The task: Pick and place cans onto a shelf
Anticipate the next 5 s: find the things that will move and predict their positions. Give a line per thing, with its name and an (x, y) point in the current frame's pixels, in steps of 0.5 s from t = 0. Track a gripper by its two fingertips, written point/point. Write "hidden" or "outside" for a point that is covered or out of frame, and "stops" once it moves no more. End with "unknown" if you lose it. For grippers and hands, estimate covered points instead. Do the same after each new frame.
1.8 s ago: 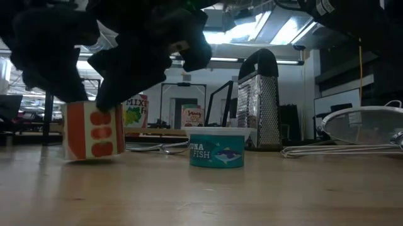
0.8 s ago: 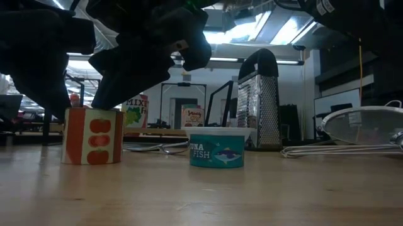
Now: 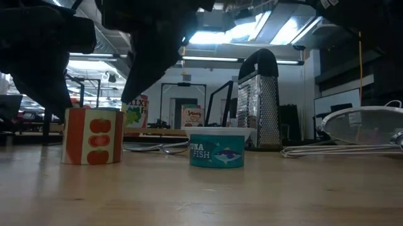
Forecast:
red and cream diced tomatoes can: (93, 136) (93, 136) (92, 136) (98, 136) (110, 137) (126, 137) (142, 119) (159, 104) (166, 102) (166, 110) (166, 115)
left gripper: (71, 122)/(76, 120) (71, 122)/(76, 120) (68, 123)/(73, 121) (29, 123)/(51, 121) (5, 122)/(30, 121) (9, 122)/(36, 121) (12, 122)/(40, 118) (12, 121)/(46, 115) stops
right gripper: (124, 102)/(128, 100) (119, 112)/(123, 111) (114, 115)/(119, 115) (113, 116)/(118, 115) (115, 116)/(120, 116) (122, 118)/(127, 117) (134, 101)/(138, 101) (151, 90)/(155, 89) (160, 90)/(163, 89) (160, 99)/(163, 98) (159, 104)/(163, 104)

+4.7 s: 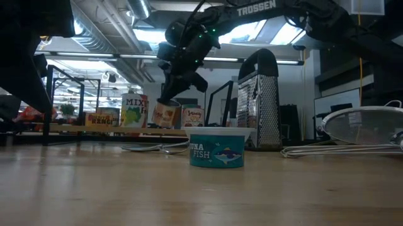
right gripper: (159, 103)/(162, 102) (159, 105)/(163, 104) (157, 105)/(161, 104) (160, 104)/(159, 101) (157, 100)/(158, 97) (152, 92)/(155, 91) (150, 93)/(154, 92) (152, 105)/(157, 104) (155, 110)/(159, 109) (161, 111)/(163, 109) (165, 111)/(167, 110)

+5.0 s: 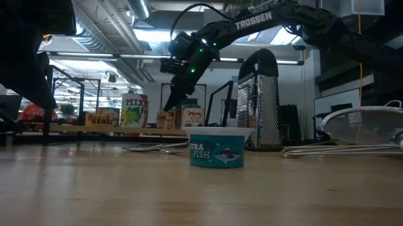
left gripper: (14, 118)/(54, 109) (14, 118)/(54, 109) (14, 118)/(54, 109) (14, 118)/(54, 109) (14, 117)/(55, 108) (14, 117)/(55, 108) (14, 117)/(55, 107) (15, 117)/(56, 107) (16, 116)/(57, 106) (16, 115)/(58, 104) (15, 113)/(56, 102)
right gripper: (165, 111)/(167, 110) (165, 111)/(168, 110) (165, 111)/(168, 109) (165, 111)/(167, 110) (164, 112)/(166, 111) (164, 112)/(167, 110) (164, 101)/(167, 99) (174, 97)/(177, 96) (191, 102)/(193, 101) (208, 108)/(210, 106) (210, 124)/(212, 122)

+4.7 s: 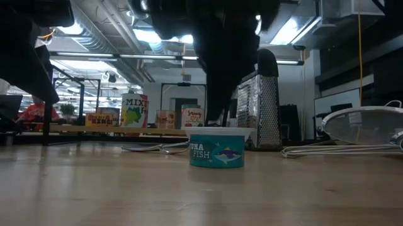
teal tuna fish can: (217, 151) (217, 151) (217, 151) (217, 151) (216, 151) (215, 151) (213, 151) (172, 105) (164, 92) (162, 95) (163, 115)
left gripper: (15, 114)/(57, 103) (14, 112)/(56, 101) (14, 112)/(55, 100) (14, 112)/(55, 100) (14, 112)/(55, 100) (14, 112)/(55, 100) (49, 94)/(64, 93) (45, 69)/(82, 67) (42, 63)/(86, 60) stops
right gripper: (211, 121)/(213, 119) (210, 126)/(211, 124) (209, 128)/(211, 126) (209, 128)/(211, 127) (209, 137)/(211, 135) (211, 146)/(212, 143) (211, 146)/(213, 143) (176, 101)/(178, 100) (165, 91)/(168, 90) (162, 94)/(166, 93) (164, 114)/(167, 112)

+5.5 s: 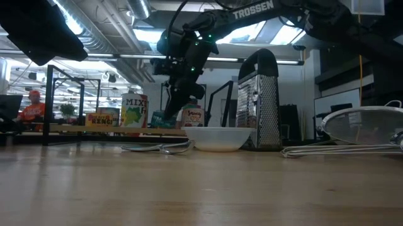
left gripper: (40, 65)/(84, 60) (40, 65)/(84, 60) (40, 65)/(84, 60) (40, 65)/(84, 60) outside outside outside (96, 11)/(104, 10) (96, 27)/(104, 27) (98, 49)/(106, 50) (99, 54)/(106, 55)
right gripper: (165, 119)/(168, 117) (165, 119)/(168, 118) (164, 120)/(167, 118) (165, 109)/(169, 107) outside outside outside outside outside outside (355, 8)/(361, 5)

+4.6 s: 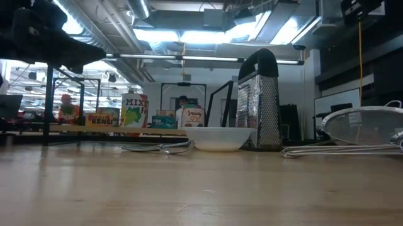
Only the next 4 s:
right gripper: outside (355, 8)/(361, 5) (335, 36)/(341, 34) (327, 41)/(333, 40) (323, 46)/(329, 45) stops

